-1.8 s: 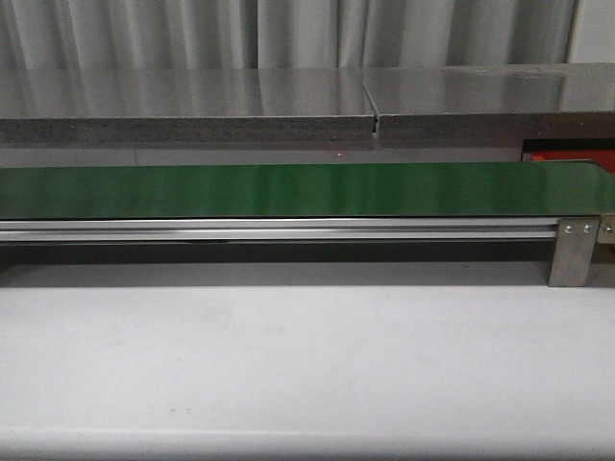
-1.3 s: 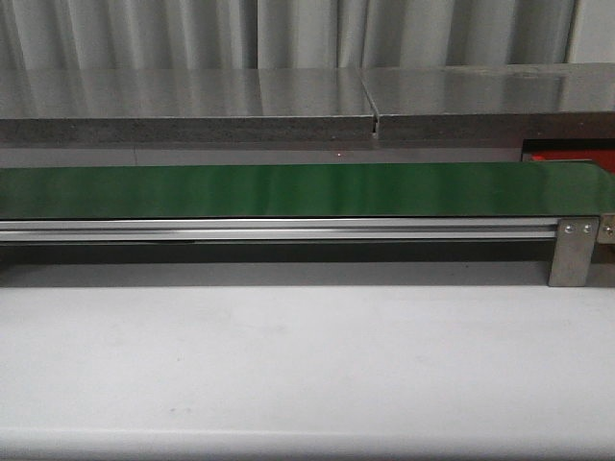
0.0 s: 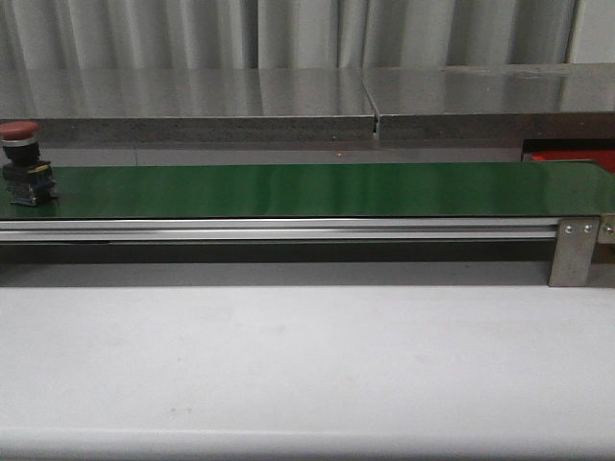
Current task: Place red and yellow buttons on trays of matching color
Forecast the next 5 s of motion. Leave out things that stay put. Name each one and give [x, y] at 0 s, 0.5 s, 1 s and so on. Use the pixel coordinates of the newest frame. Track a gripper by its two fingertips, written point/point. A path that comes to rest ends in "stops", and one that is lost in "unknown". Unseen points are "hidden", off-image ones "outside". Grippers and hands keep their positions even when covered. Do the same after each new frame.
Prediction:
red push button: [26, 164] [57, 164] [87, 164] [119, 164] [153, 163] [185, 163] [219, 163] [245, 163] [275, 162] [305, 162] [338, 162]
yellow push button: hidden hidden hidden hidden hidden hidden hidden hidden [4, 167] [15, 158] [45, 157]

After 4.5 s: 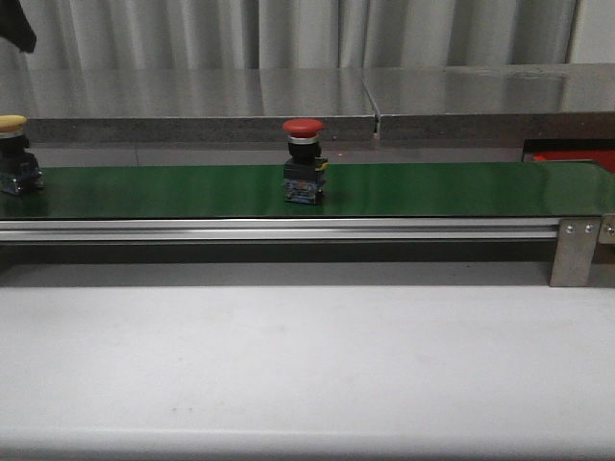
red push button: [305, 162] [338, 162] [371, 162] [403, 161] [435, 161] [465, 154] [493, 146] hidden hidden hidden hidden
yellow push button: [15, 158] [45, 157] [75, 156] [103, 156] [132, 156] [161, 155] [190, 155] [219, 155] [248, 154] [277, 154] [306, 154]
robot's right gripper: outside outside outside outside [553, 100]/[608, 107] [465, 126]/[511, 130] [458, 143]/[486, 145] [609, 33]/outside outside outside outside

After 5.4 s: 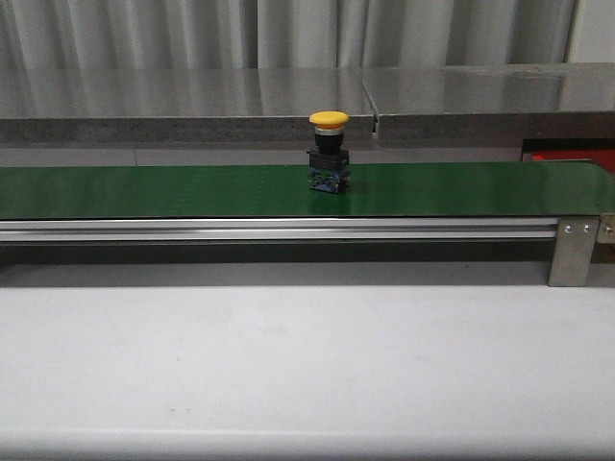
yellow push button: [329, 154] [356, 153] [387, 153] [418, 152] [448, 151] [468, 142] hidden hidden hidden hidden hidden
robot's right gripper: outside outside outside [495, 103]/[536, 102] [444, 116]/[481, 114] [439, 140]/[461, 139] [599, 35]/outside outside outside outside outside

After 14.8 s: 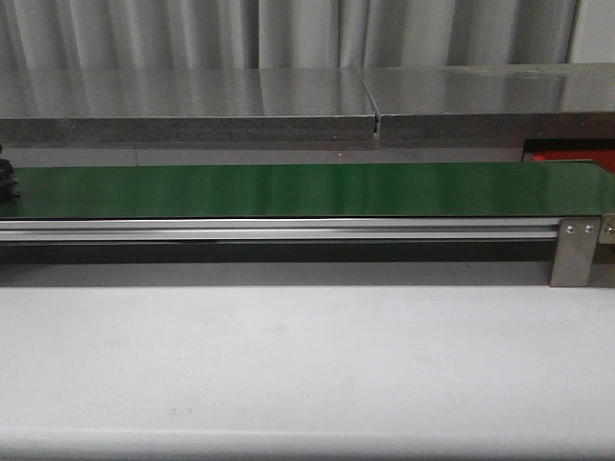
red push button: [4, 172] [18, 163] [47, 163] [75, 162] [109, 162] [141, 162] [172, 161] [203, 161] [234, 161] [264, 161] [295, 160]

